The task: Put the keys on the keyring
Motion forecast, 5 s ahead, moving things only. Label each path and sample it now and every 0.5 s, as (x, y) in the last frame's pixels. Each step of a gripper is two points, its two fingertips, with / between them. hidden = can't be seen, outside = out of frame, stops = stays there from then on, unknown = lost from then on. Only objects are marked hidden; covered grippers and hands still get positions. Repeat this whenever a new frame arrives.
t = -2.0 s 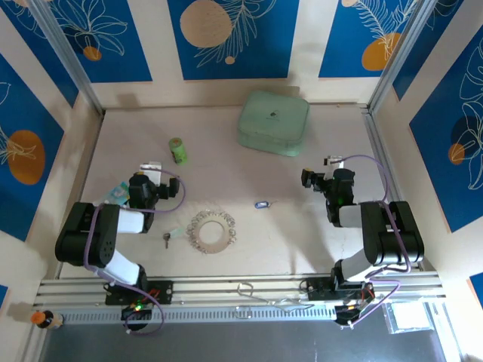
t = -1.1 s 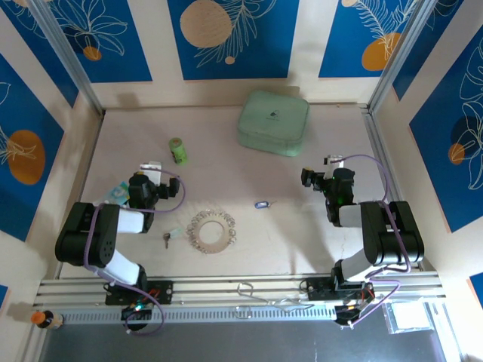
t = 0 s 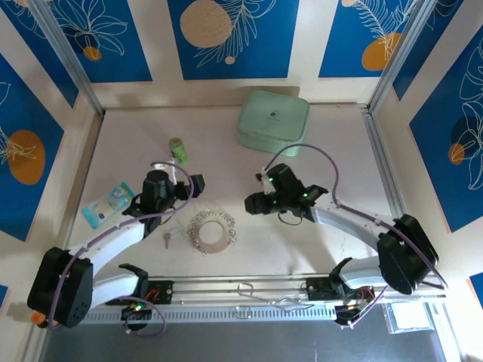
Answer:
large metal keyring disc: (211, 232) (211, 232) (211, 232) (211, 232) (210, 225) (213, 216) (225, 215) (236, 215) (239, 213) (236, 214) (233, 217)
robot's left gripper: (176, 180)/(199, 177) (183, 196)/(204, 189) (182, 200)/(202, 194) (173, 203)/(193, 195) (161, 208)/(181, 199) (177, 200)/(196, 197) (219, 195)/(224, 201) (235, 206)/(236, 210) (236, 207)/(236, 207) (232, 204)/(232, 204) (230, 205)/(230, 205)
robot's right gripper: (248, 205)/(259, 203) (240, 227)/(249, 225) (229, 218)/(238, 214) (213, 212)/(220, 206) (217, 214)/(217, 213) (231, 207)/(231, 207) (233, 198)/(233, 197) (231, 203)/(231, 203) (230, 203)/(233, 193) (248, 208)/(251, 198) (239, 210)/(240, 203)

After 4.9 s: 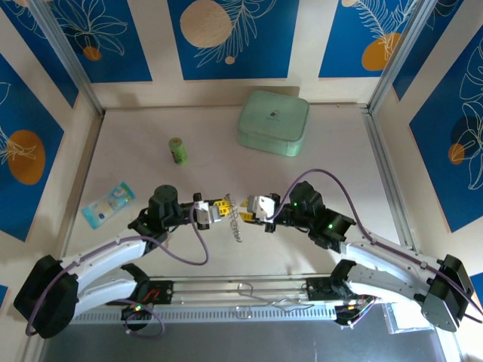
large metal keyring disc: (234, 218) (231, 211) (227, 204) (226, 201) (226, 201) (226, 201) (230, 206) (236, 214) stops
key with blue tag: hidden hidden (263, 204) (264, 204) (264, 204) (264, 204) (257, 205) (246, 208) (241, 211) stops
robot's left gripper: (230, 206)/(230, 206) (228, 199)/(228, 199) (224, 199)/(224, 199) (222, 196)/(222, 196) (224, 195)/(224, 195) (225, 196)/(225, 196) (228, 200)/(228, 200) (234, 209)/(234, 209) (237, 214)/(237, 214) stops
robot's right gripper: (241, 212)/(242, 205) (241, 204)/(243, 197) (270, 189)/(275, 188) (265, 200)/(272, 201) (268, 203)/(274, 204) (271, 203)/(271, 203) (255, 193)/(255, 193) (245, 204)/(246, 204) (241, 207)/(241, 206) stops

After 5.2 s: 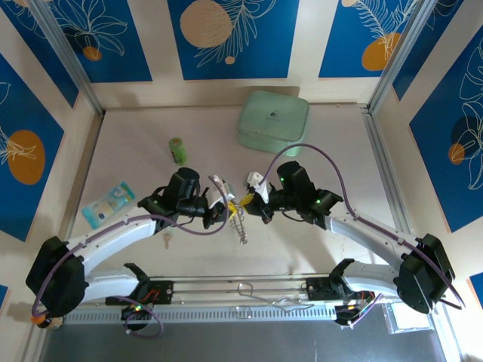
large metal keyring disc: (237, 217) (237, 221) (240, 224) (240, 226) (239, 226) (237, 227) (236, 228) (238, 228) stops
key with blue tag: (239, 208) (239, 212) (241, 215) (242, 217) (241, 218) stops
robot's left gripper: (236, 212)/(236, 212) (234, 213)/(234, 213) (238, 215)/(238, 215) (238, 216)/(238, 216) (238, 218)/(238, 218) (235, 214)/(235, 221) (237, 220)/(237, 220) (236, 220)/(236, 220) (238, 218)/(238, 218) (237, 215)/(237, 221) (236, 216)/(237, 223)
robot's right gripper: (242, 204)/(242, 203) (244, 201)/(248, 194) (244, 212)/(245, 205) (243, 218)/(243, 213) (241, 217)/(241, 216) (240, 215)/(240, 215) (241, 219)/(241, 219) (246, 222)/(246, 212) (243, 219)/(243, 217) stops

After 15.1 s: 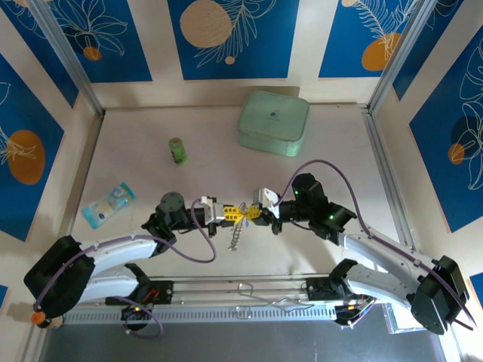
large metal keyring disc: (238, 226) (243, 226) (243, 227) (244, 228) (244, 229) (245, 231) (246, 233) (244, 233) (241, 231) stops
robot's right gripper: (246, 215)/(246, 215) (246, 215)/(246, 215) (247, 221)/(247, 213) (250, 221)/(251, 214) (250, 219)/(250, 219) (251, 223)/(251, 216) (248, 219)/(248, 218) (248, 222)/(248, 222) (248, 222)/(249, 212) (246, 228)/(247, 218) (241, 224)/(241, 219)

